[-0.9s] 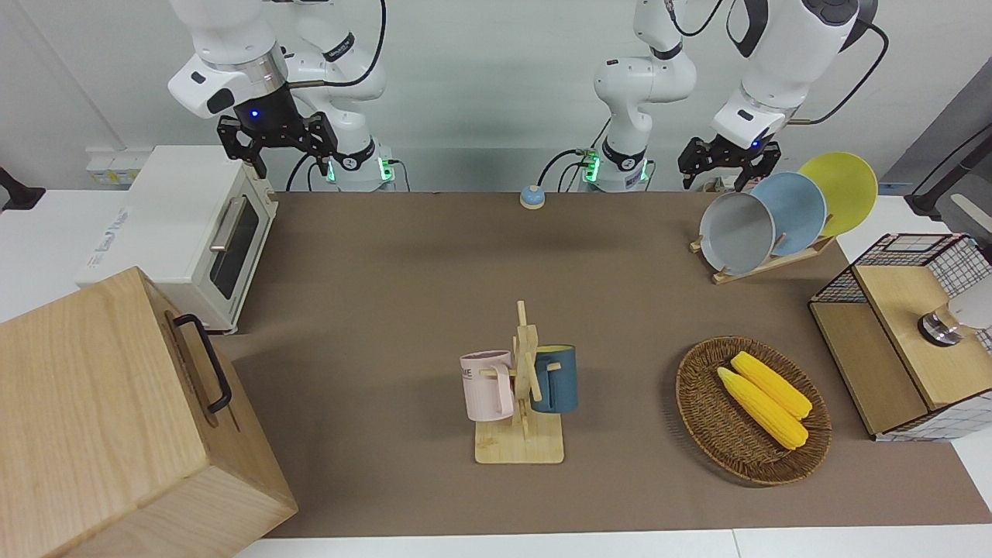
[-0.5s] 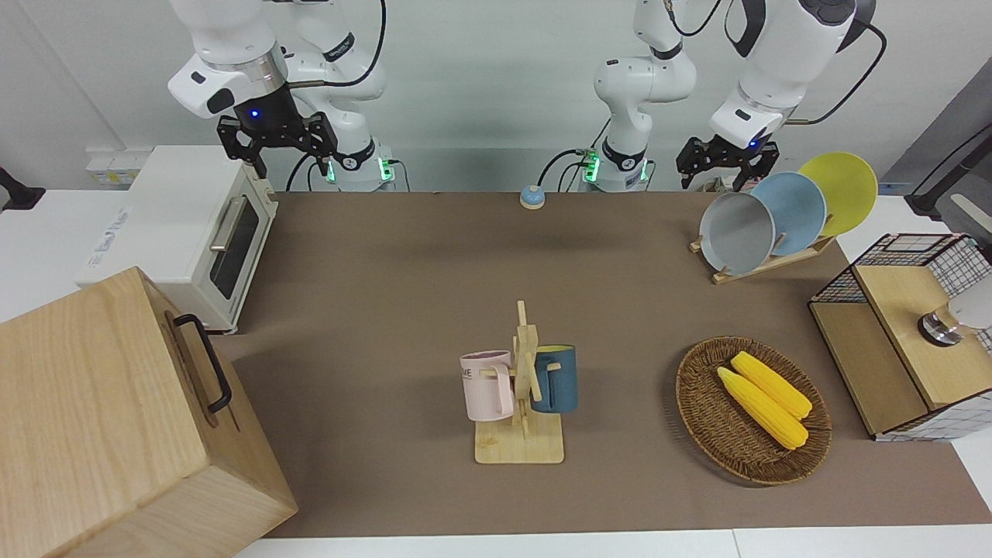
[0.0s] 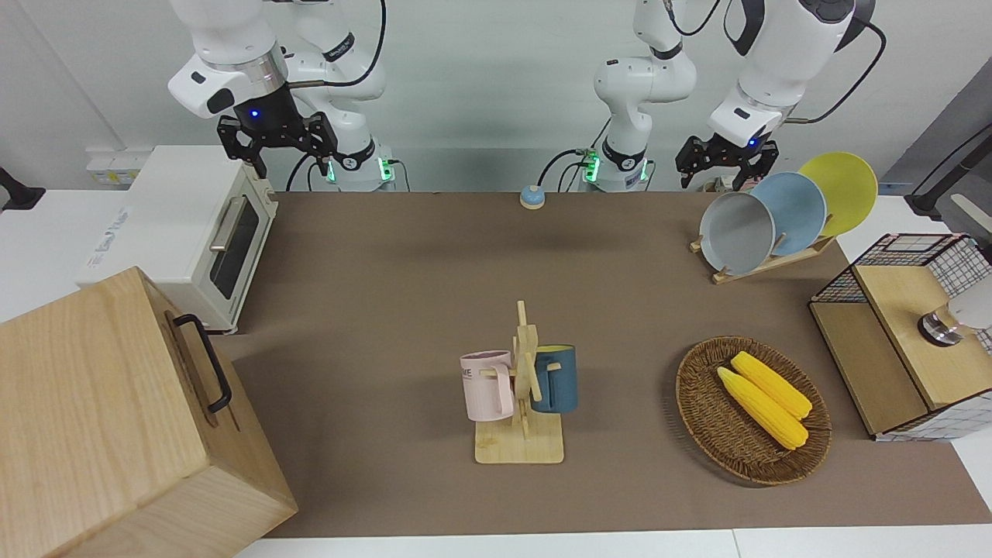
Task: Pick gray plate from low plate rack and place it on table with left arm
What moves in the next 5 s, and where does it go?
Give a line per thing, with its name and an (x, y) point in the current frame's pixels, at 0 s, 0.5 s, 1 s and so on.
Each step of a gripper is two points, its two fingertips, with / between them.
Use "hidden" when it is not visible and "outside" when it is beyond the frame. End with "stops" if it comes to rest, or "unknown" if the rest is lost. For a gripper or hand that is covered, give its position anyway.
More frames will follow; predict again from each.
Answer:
gray plate: (736, 233) (736, 233) (736, 233) (736, 233) (736, 233) (736, 233) (736, 233) (736, 233) (737, 233) (744, 229) (760, 214)
robot's left gripper: (686, 185)/(733, 187) (691, 183)/(739, 185) (739, 177)/(784, 172) (758, 181)/(800, 174) (747, 202)/(786, 196) (737, 214)/(775, 208) (730, 220)/(767, 215) (739, 222)/(752, 220) (743, 221)/(747, 220) (750, 220)/(753, 220) (770, 198)/(774, 198)

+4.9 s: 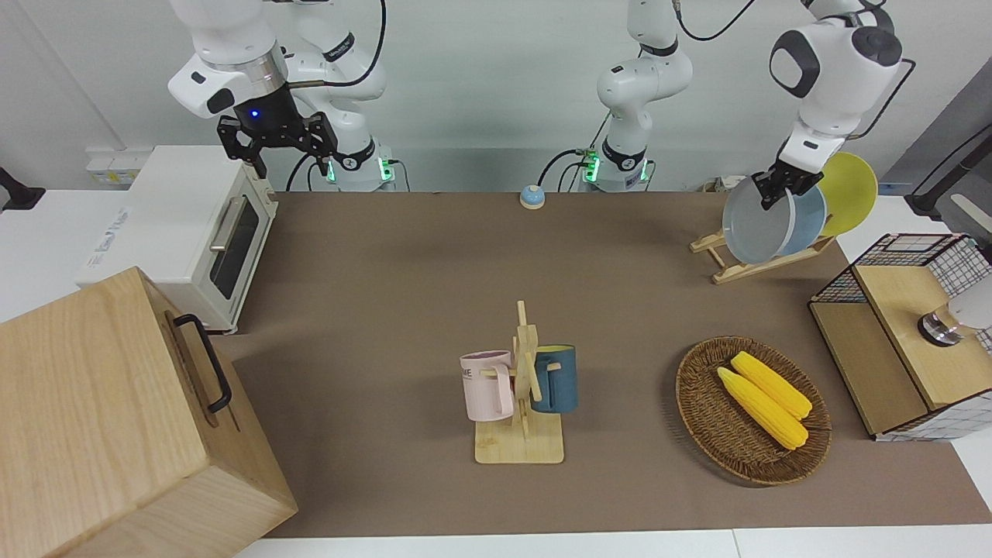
gray plate: (758, 220) (765, 195) (726, 189) (688, 189) (666, 210) (646, 227) (635, 240) (627, 250) (622, 255) (615, 261) (612, 267)
robot's left gripper: (766, 205)/(770, 205) (775, 181)/(778, 181) (741, 174)/(744, 174) (698, 177)/(701, 177) (676, 201)/(678, 202) (655, 218)/(657, 218) (641, 233)/(644, 234) (637, 245)/(640, 246) (635, 246)/(640, 248) (629, 245)/(655, 252) (637, 250)/(665, 257)

